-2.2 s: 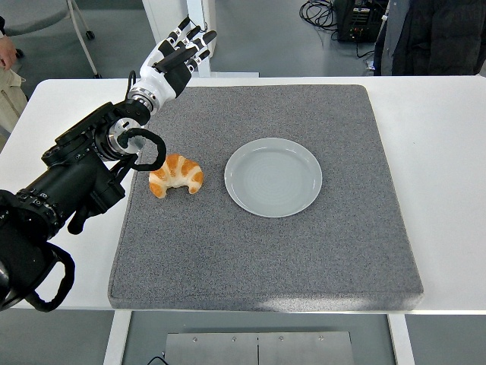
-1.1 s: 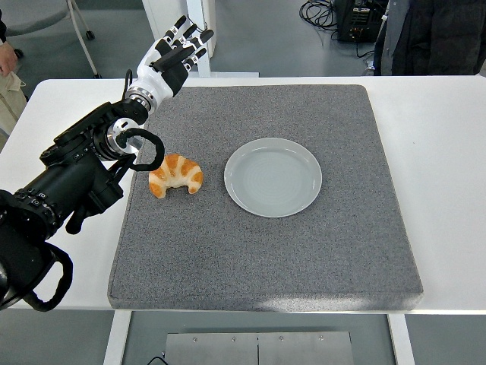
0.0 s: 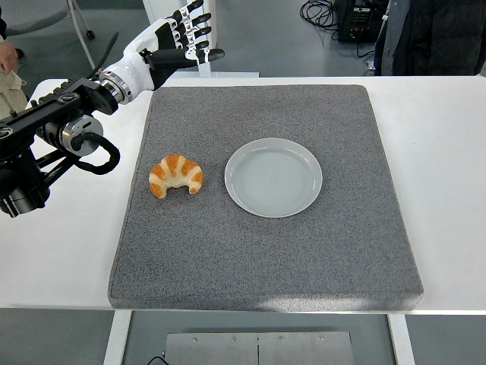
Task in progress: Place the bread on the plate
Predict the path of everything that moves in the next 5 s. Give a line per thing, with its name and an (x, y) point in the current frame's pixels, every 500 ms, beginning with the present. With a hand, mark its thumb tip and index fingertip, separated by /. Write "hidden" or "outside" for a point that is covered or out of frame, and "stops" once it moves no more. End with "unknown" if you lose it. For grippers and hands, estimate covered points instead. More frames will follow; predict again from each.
croissant bread: (176, 175) (176, 175) (176, 175) (176, 175) (176, 175) (176, 175) (176, 175) (176, 175) (176, 174) (176, 170) (173, 163)
white and black robot hand: (223, 53)/(202, 2) (221, 95)/(218, 20) (195, 132)/(211, 53) (171, 168)/(204, 97) (160, 196)/(198, 133) (167, 199)/(201, 137) (181, 199)/(209, 136) (185, 197)/(209, 134) (181, 193)/(204, 133) (182, 185)/(201, 142) (183, 174)/(199, 151)

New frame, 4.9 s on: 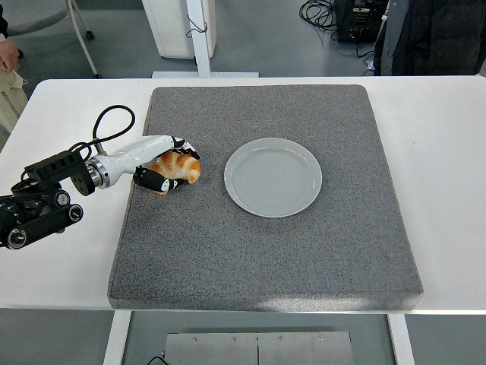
croissant bread: (174, 170) (172, 137) (186, 73) (230, 56) (282, 71) (303, 116) (294, 150) (275, 167) (271, 176) (269, 180) (269, 182)
white and black robot hand: (184, 181)/(199, 157) (181, 149)/(198, 125) (196, 88)/(217, 63) (239, 73)/(264, 48) (289, 90)/(319, 68) (308, 134)/(339, 119) (297, 165)/(326, 153) (279, 181)/(304, 169) (276, 188)/(299, 177) (272, 194)/(300, 178) (266, 200)/(314, 160)

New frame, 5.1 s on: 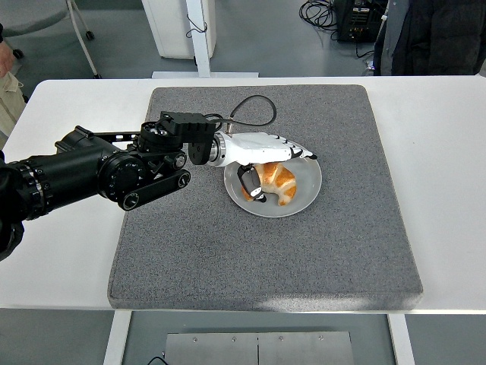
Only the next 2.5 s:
white and black robot hand: (265, 201)/(316, 157) (272, 154)/(323, 94) (276, 93)/(305, 25) (261, 49)/(253, 0) (238, 35)/(217, 0) (222, 29)/(196, 0)

